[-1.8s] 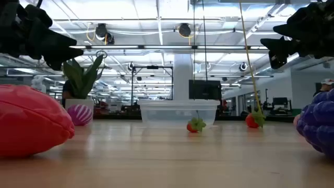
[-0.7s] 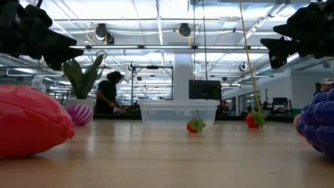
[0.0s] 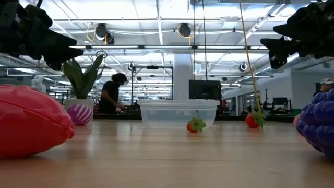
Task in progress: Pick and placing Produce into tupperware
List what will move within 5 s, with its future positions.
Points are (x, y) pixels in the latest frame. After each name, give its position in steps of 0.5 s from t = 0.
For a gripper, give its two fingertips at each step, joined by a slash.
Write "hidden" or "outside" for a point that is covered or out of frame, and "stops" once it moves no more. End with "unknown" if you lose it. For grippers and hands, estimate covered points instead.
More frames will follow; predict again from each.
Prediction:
robot's left gripper: (83, 52)/(76, 42) (83, 53)/(77, 40) (86, 36)/(81, 24) outside outside (74, 15)/(76, 8) (70, 52)/(66, 52) (72, 68)/(68, 71) (92, 75)/(89, 77) (76, 101)/(72, 105) (82, 104)/(80, 107)
robot's right gripper: (272, 40)/(261, 51) (270, 35)/(260, 47) (277, 2)/(265, 15) outside outside outside stops

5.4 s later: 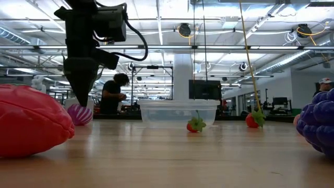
purple and white striped toy onion: (80, 115) (80, 115) (80, 115) (80, 115) (81, 115) (83, 115) (87, 111) (112, 87) (149, 71) (160, 94) (161, 101)
robot's left gripper: (84, 105)/(83, 107) (72, 113)/(72, 116) (81, 115)/(80, 117) (81, 115)/(80, 117) (80, 121)/(79, 123) (79, 121)/(78, 123) (81, 121)/(81, 123) (109, 93)/(110, 90) (154, 80)/(156, 75) (162, 105)/(164, 105) (159, 109)/(161, 109)

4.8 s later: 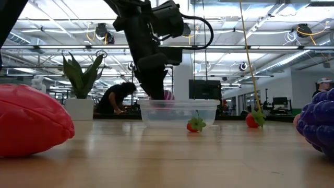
purple and white striped toy onion: (162, 100) (160, 102) (160, 102) (160, 111) stops
robot's left gripper: (160, 108)/(162, 109) (159, 109)/(162, 109) (160, 109)/(162, 109) (160, 109)/(162, 109) (160, 109)/(163, 109) (161, 74)/(163, 70) (105, 52)/(107, 52) (58, 66)/(60, 64) (26, 79)/(25, 75) (15, 76)/(13, 67) outside

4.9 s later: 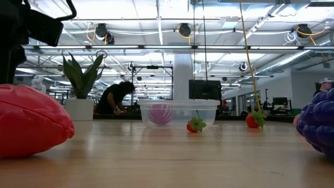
robot's left gripper: (2, 97)/outside (3, 100)/outside (9, 100)/(2, 95) (16, 99)/(10, 95) (7, 114)/(0, 112) (10, 130)/(5, 128) (13, 131)/(7, 130) (14, 131)/(11, 131) (18, 130)/(15, 130) (30, 124)/(29, 122) (87, 93)/(87, 88)

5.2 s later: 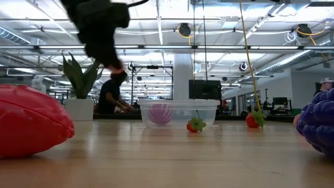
small pink toy fruit: (116, 66) (171, 77) (179, 96) (184, 104) (189, 112) (196, 118) (201, 119) stops
robot's left gripper: (120, 73)/(122, 68) (176, 84)/(179, 82) (180, 101)/(183, 101) (181, 106)/(184, 107) (182, 106)/(186, 106) (186, 100)/(191, 101) (153, 46)/(156, 45) (97, 20)/(100, 17) (60, 32)/(58, 29) (44, 44)/(40, 45) (42, 49)/(37, 51)
robot's right gripper: outside/(250, 1) outside/(250, 1) outside/(249, 1) outside/(249, 1) outside/(249, 1) outside/(249, 1) outside/(249, 1) outside/(244, 7) (239, 4)/(239, 14) (239, 14)/(239, 23) (257, 54)/(256, 63)

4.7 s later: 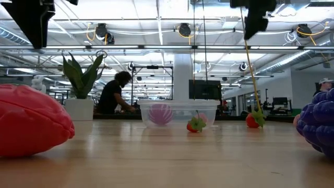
robot's right gripper: (245, 32)/(244, 41) (260, 65)/(260, 74) (263, 72)/(263, 79) (269, 80)/(268, 84) (254, 75)/(254, 81) (248, 76)/(248, 83) (254, 83)/(254, 89) (251, 84)/(252, 90) (252, 87)/(254, 93) (255, 94)/(257, 99) (248, 92)/(251, 99)

